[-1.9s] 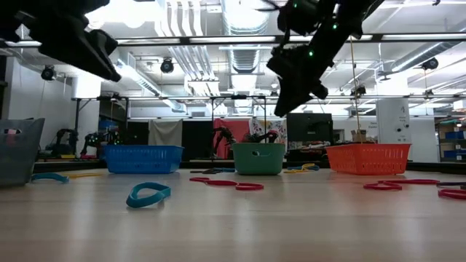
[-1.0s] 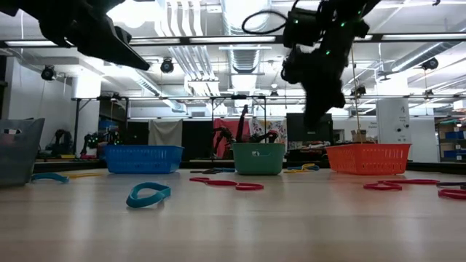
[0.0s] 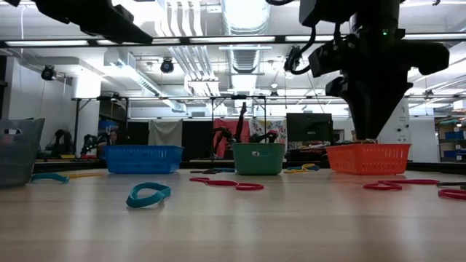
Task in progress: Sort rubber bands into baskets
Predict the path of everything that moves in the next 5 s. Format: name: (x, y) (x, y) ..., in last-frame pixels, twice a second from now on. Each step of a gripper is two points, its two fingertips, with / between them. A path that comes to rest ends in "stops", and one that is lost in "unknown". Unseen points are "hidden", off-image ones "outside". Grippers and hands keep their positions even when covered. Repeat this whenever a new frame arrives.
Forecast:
red rubber band: (399, 184) (399, 184) (399, 184) (393, 183) (388, 181) (360, 153) (327, 118) (340, 114) (360, 130) (364, 137) (361, 139)
robot's left gripper: (149, 40)/(146, 38) (140, 25)/(135, 21) (146, 35)/(141, 31) (148, 37)/(143, 33) (148, 37)/(144, 33) (149, 37)/(145, 34) stops
robot's right gripper: (372, 138)/(364, 138) (382, 149)/(366, 149) (403, 174)/(384, 171) (394, 194)/(385, 191) (380, 184)/(379, 184) (322, 131)/(321, 131) (287, 89)/(287, 89) (336, 103)/(336, 103) (359, 118)/(359, 118) (365, 131)/(366, 131) (360, 131)/(360, 131)

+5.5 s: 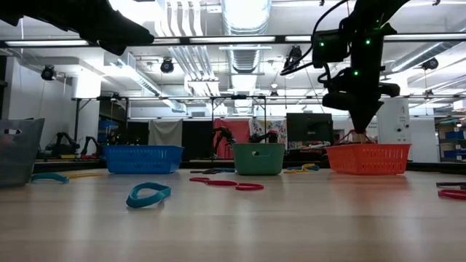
robot's left gripper: (151, 38)/(148, 34) (151, 38)/(148, 34) (150, 43)/(147, 37) (149, 48)/(147, 42) (151, 51)/(150, 46) (151, 51)/(150, 46) (152, 49)/(151, 44) (156, 63)/(155, 59) (160, 67)/(159, 63) (157, 66)/(156, 61) (108, 78)/(108, 73)
robot's right gripper: (360, 131)/(360, 131) (354, 131)/(361, 128) (310, 109)/(316, 108) (271, 78)/(274, 78) (271, 81)/(273, 81) (262, 75)/(263, 76) (255, 74)/(256, 75) (253, 64)/(254, 65) (251, 61)/(252, 61) (252, 59)/(253, 60) (256, 68)/(257, 68)

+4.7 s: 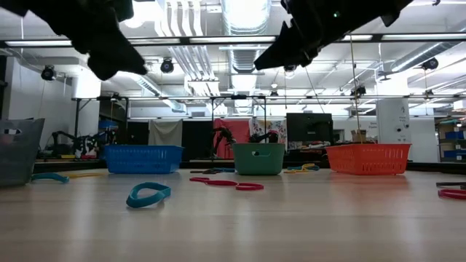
robot's left gripper: (143, 71)/(142, 65) (107, 78)/(108, 73) (103, 106)/(107, 103) (98, 117)/(103, 115) (92, 121)/(95, 119) (62, 120)/(61, 117) (66, 121)/(66, 118) (131, 87)/(132, 79) (140, 95)/(139, 92) (145, 94)/(140, 92) (153, 78)/(147, 75)
robot's right gripper: (255, 66)/(256, 66) (256, 68)/(257, 69) (256, 68)/(257, 69) (258, 70)/(258, 70) (258, 71)/(259, 71) (257, 69)/(258, 69) (258, 70)/(258, 70) (257, 69)/(258, 69) (289, 82)/(290, 84) (333, 111)/(333, 113) (372, 92)/(371, 92)

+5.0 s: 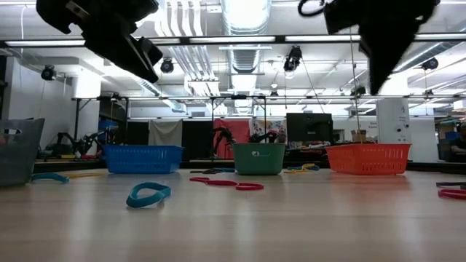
red rubber band: (227, 183) (227, 183) (227, 183) (227, 183) (227, 183) (227, 183) (227, 174) (220, 124) (226, 107) (218, 117) (219, 118)
robot's left gripper: (153, 78)/(147, 75) (155, 77)/(150, 72) (177, 101)/(170, 99) (195, 121)/(185, 121) (209, 139)/(198, 142) (217, 169)/(206, 174) (208, 187)/(208, 187) (233, 95)/(233, 95) (226, 86)/(226, 86) (224, 74)/(224, 74) (227, 64)/(227, 64)
robot's right gripper: (372, 92)/(371, 92) (284, 43)/(284, 44) (291, 61)/(290, 61) (305, 66)/(305, 67) (295, 62)/(295, 64) (291, 71)/(291, 73) (290, 68)/(290, 70) (260, 79)/(261, 80) (226, 57)/(228, 59) (233, 75)/(237, 77) (226, 81)/(230, 83)

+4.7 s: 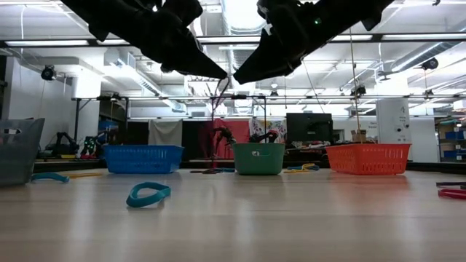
red rubber band: (217, 122) (220, 115) (227, 119) (251, 132) (303, 108) (331, 116) (356, 130) (363, 140) hidden hidden hidden
robot's left gripper: (224, 74)/(224, 74) (227, 63)/(227, 63) (227, 66)/(227, 66) (221, 72)/(220, 69) (200, 63)/(198, 58) (193, 57)/(191, 52) (188, 65)/(187, 60) (168, 84)/(165, 80) (156, 91)/(154, 88) (127, 107)/(124, 102) (100, 121)/(102, 118)
robot's right gripper: (235, 78)/(239, 81) (224, 86)/(227, 87) (225, 84)/(225, 84) (248, 96)/(248, 96) (301, 77)/(301, 77) (334, 98)/(334, 98) (357, 117)/(357, 117) (354, 132)/(354, 132) (351, 133)/(353, 132) (333, 122)/(336, 122) (295, 91)/(297, 93)

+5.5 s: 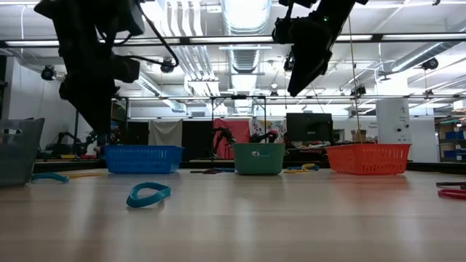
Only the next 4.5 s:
robot's left gripper: (102, 134)/(106, 133) (96, 149)/(100, 150) (90, 149)/(93, 151) (84, 149)/(86, 151) (81, 151)/(79, 152) (85, 152)/(77, 153) (101, 151)/(94, 150) (138, 125)/(131, 120) (149, 150)/(142, 146) (153, 176)/(146, 172)
robot's right gripper: (290, 93)/(292, 95) (290, 93)/(292, 95) (289, 93)/(291, 96) (294, 104)/(295, 106) (294, 104)/(296, 106) (295, 103)/(296, 105) (294, 103)/(295, 105) (296, 96)/(296, 99) (329, 85)/(327, 90) (337, 74)/(333, 80)

